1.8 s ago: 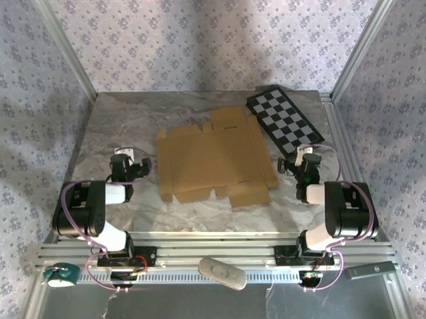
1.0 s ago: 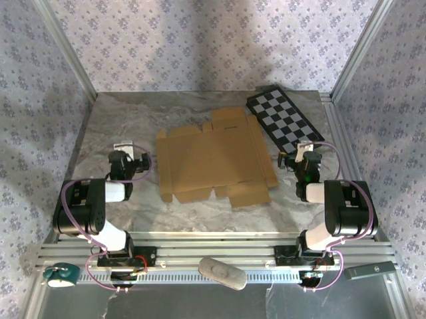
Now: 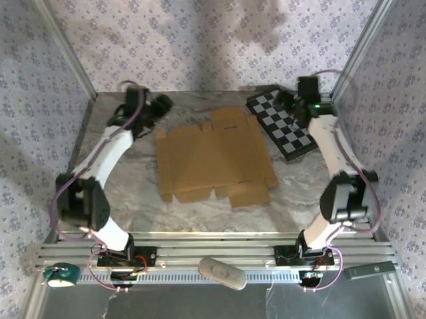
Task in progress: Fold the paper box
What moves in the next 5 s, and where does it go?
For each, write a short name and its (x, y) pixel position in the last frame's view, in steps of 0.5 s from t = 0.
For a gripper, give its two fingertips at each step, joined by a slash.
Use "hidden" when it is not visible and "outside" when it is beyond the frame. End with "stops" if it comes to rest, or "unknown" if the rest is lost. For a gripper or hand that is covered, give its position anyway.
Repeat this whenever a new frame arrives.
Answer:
brown cardboard box: (216, 158) (216, 158) (215, 158) (210, 152) (204, 146) (201, 146) (200, 148) (198, 151) (200, 145) (205, 140) (207, 141)
robot's left gripper: (158, 116)/(168, 104) (186, 156)/(197, 148) (186, 166)/(196, 158) (185, 169)/(195, 162) (195, 106)/(206, 93) (213, 103)/(223, 89) (213, 108)/(224, 97) (217, 109)/(217, 109) (204, 96)/(204, 96) (200, 89)/(200, 89) (199, 92)/(199, 92)
robot's right gripper: (280, 100)/(297, 110) (261, 153)/(274, 158) (259, 157)/(269, 161) (260, 151)/(261, 151) (248, 129)/(248, 129) (241, 124)/(241, 124) (234, 123)/(234, 123) (231, 126)/(231, 126) (238, 98)/(251, 112) (221, 101)/(223, 118) (222, 98)/(221, 107)

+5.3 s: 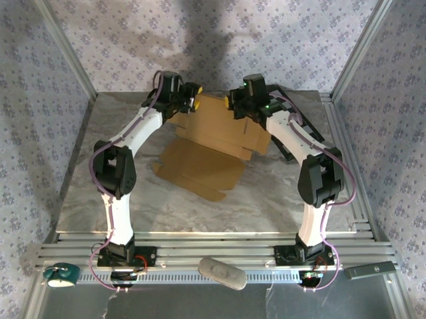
brown cardboard box: (212, 143) (229, 148) (242, 150) (241, 151) (241, 152) (237, 153) (225, 158) (224, 159) (225, 157) (229, 153) (236, 142)
robot's left gripper: (198, 101)/(200, 90) (169, 96)/(175, 84) (183, 112)/(191, 103) (188, 109)/(195, 100) (195, 118)/(200, 111) (199, 110)/(199, 110) (192, 112)/(192, 112) (191, 113)/(191, 113) (191, 112)/(191, 112) (187, 110)/(193, 98) (178, 156)/(187, 152)
robot's right gripper: (227, 100)/(227, 101) (238, 102)/(238, 102) (244, 100)/(245, 100) (243, 100)/(244, 101) (243, 102)/(243, 102) (243, 101)/(243, 101) (233, 105)/(238, 121) (225, 106)/(226, 121) (224, 107)/(224, 117) (228, 106)/(228, 106) (237, 99)/(237, 99)

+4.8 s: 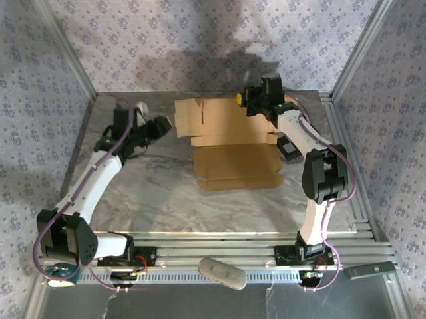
robot's left gripper: (162, 132)/(170, 125) (185, 154)/(196, 152) (187, 140)/(197, 140) (160, 120)/(172, 120) (172, 111)/(183, 113) (187, 105)/(189, 106) (191, 105)/(191, 105) (186, 109)/(187, 109) (162, 115)/(179, 112) (150, 118)/(158, 114) (168, 149)/(173, 147)
robot's right gripper: (238, 97)/(238, 98) (238, 95)/(238, 95) (240, 89)/(240, 89) (242, 86)/(242, 87) (241, 90)/(241, 91) (240, 91)/(240, 91) (240, 93)/(240, 94) (237, 98)/(237, 98) (236, 96)/(236, 97) (241, 91)/(241, 91) (240, 86)/(240, 86)

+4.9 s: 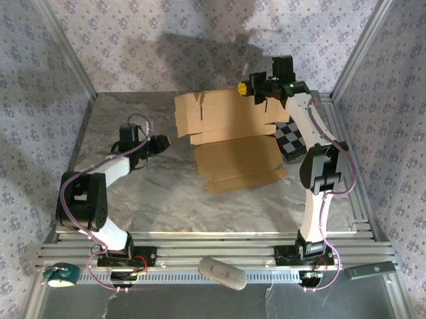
brown cardboard box: (236, 137) (234, 132) (234, 128) (236, 127) (238, 127) (240, 129) (235, 134) (227, 135) (220, 135) stops
robot's left gripper: (164, 143)/(169, 141) (182, 137)/(186, 135) (191, 132)/(195, 130) (198, 127)/(203, 124) (201, 126)/(206, 124) (206, 128)/(207, 128) (194, 133)/(202, 132) (147, 137)/(158, 133) (136, 153)/(145, 147) stops
robot's right gripper: (240, 88)/(240, 88) (240, 84)/(240, 85) (242, 80)/(242, 80) (242, 79)/(242, 79) (243, 78)/(243, 78) (243, 80)/(243, 80) (239, 85)/(239, 85) (221, 86)/(221, 86) (208, 108)/(208, 108) stops

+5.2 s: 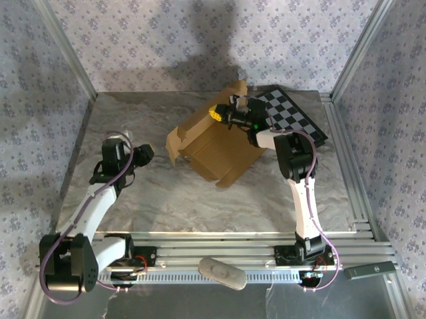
robot's left gripper: (142, 152)/(150, 149) (162, 149)/(170, 149) (174, 147)/(182, 148) (183, 146)/(191, 149) (187, 145)/(195, 147) (184, 143)/(194, 145) (184, 141)/(192, 142) (183, 138)/(186, 138) (178, 134)/(182, 134) (173, 129)/(174, 129) (172, 128)/(172, 128)
robot's right gripper: (210, 110)/(210, 110) (212, 113)/(212, 113) (212, 113)/(212, 113) (212, 113)/(212, 113) (212, 113)/(212, 113) (211, 113)/(211, 113) (211, 112)/(211, 112) (212, 109)/(212, 109) (210, 111)/(210, 111) (207, 117)/(207, 118) (214, 97)/(217, 111)

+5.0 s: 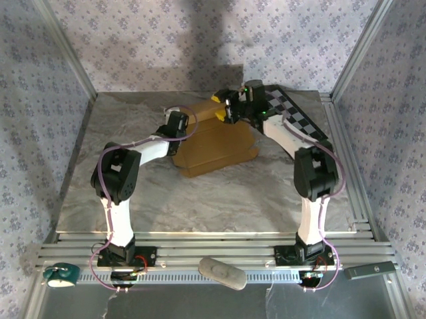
brown cardboard box: (214, 133) (209, 128) (208, 112) (209, 112) (211, 117) (210, 120) (208, 121) (206, 122) (205, 121) (208, 119) (207, 127)
robot's left gripper: (172, 128)/(173, 128) (164, 121)/(165, 121) (168, 115)/(168, 115) (170, 121)/(171, 121) (174, 128)/(174, 128) (175, 130)/(175, 130) (174, 134)/(174, 134) (174, 135)/(176, 133) (173, 132)/(177, 130) (176, 128)/(177, 127) (174, 134)/(174, 134)
robot's right gripper: (214, 98)/(217, 111) (268, 89)/(275, 101) (264, 106)/(280, 109) (259, 90)/(277, 87) (257, 81)/(275, 73) (244, 87)/(257, 78) (246, 86)/(246, 86) (243, 92)/(244, 92) (242, 93)/(243, 93) (249, 92)/(249, 92) (248, 99)/(249, 99)

